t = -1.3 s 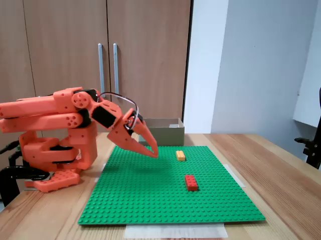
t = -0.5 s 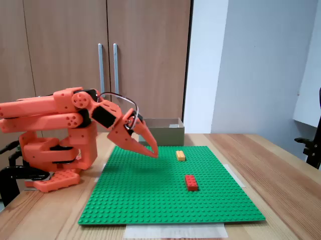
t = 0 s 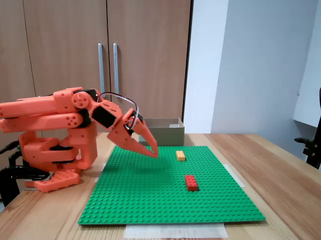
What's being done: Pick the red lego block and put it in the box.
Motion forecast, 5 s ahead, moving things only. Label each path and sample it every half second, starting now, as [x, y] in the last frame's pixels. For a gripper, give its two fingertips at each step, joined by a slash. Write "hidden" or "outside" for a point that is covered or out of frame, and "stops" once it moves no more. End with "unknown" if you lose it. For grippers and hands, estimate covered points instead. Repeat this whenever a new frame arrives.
gripper: [154, 165]/[154, 165] [154, 165]/[154, 165] [154, 165]/[154, 165] [154, 165]/[154, 165] [154, 165]/[154, 165] [154, 165]/[154, 165] [154, 165]/[154, 165] [154, 165]/[154, 165] [154, 165]/[154, 165] [154, 161]/[154, 161] [156, 149]/[156, 149]

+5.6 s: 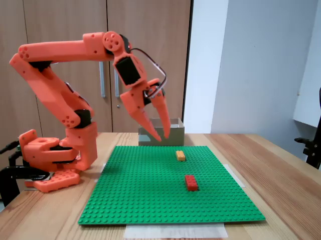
red lego block: [191, 182] [191, 182] [191, 182] [191, 182] [191, 182] [191, 182] [191, 182] [191, 183] [189, 183] [186, 183] [185, 175]
gripper: [162, 142]/[166, 141] [166, 150]/[181, 147] [173, 168]/[192, 166] [180, 176]/[198, 175] [181, 178]/[199, 177] [184, 180]/[201, 179] [183, 184]/[200, 184] [181, 186]/[196, 186] [182, 186]/[190, 186] [182, 185]/[188, 185] [181, 178]/[187, 178]

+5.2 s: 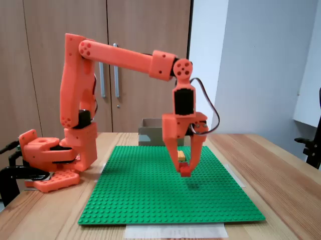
red lego block: [185, 170] [184, 145] [183, 126] [184, 113] [176, 105] [168, 105] [165, 115] [166, 120] hidden hidden hidden
gripper: [181, 173]/[188, 173] [181, 150]/[188, 149] [181, 130]/[186, 129] [182, 118]/[187, 116] [174, 108]/[177, 106] [162, 109]/[165, 107] [163, 117]/[166, 115] [161, 127]/[163, 125] [160, 133]/[163, 131] [159, 137]/[161, 136] [159, 139]/[161, 138]

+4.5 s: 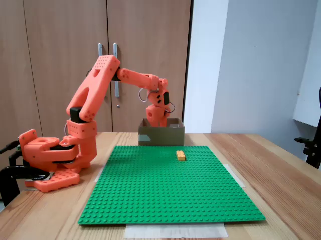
gripper: [159, 137]/[161, 136] [159, 139]/[161, 138] [158, 140]/[162, 137] [162, 125]/[165, 122] [161, 113]/[163, 111] [168, 99]/[168, 99] [175, 90]/[175, 90] [172, 103]/[172, 103] [167, 128]/[167, 127] [163, 147]/[163, 147] [160, 157]/[160, 157]

